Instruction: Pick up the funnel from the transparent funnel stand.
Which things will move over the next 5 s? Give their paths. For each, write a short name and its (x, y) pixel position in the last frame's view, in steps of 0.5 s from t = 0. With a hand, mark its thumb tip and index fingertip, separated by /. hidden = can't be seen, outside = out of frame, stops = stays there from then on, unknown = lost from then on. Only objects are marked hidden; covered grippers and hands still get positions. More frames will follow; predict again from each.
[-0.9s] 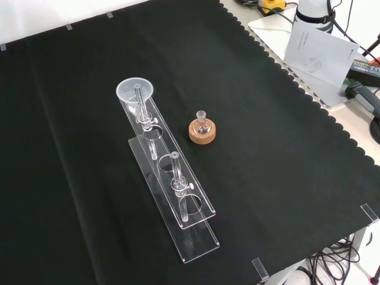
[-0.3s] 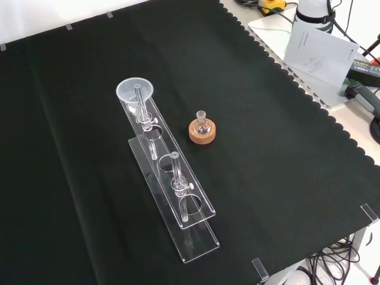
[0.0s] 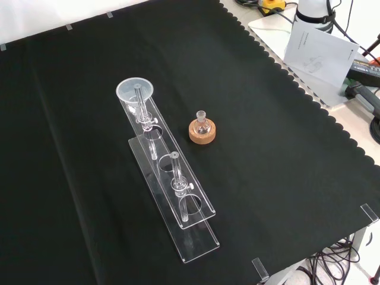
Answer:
white robot hand: outside outside outside outside outside (164, 49)/(112, 45) (164, 77)/(108, 74) (163, 89)/(106, 88) (160, 94)/(102, 93) (159, 95)/(104, 93) (159, 96)/(106, 93)

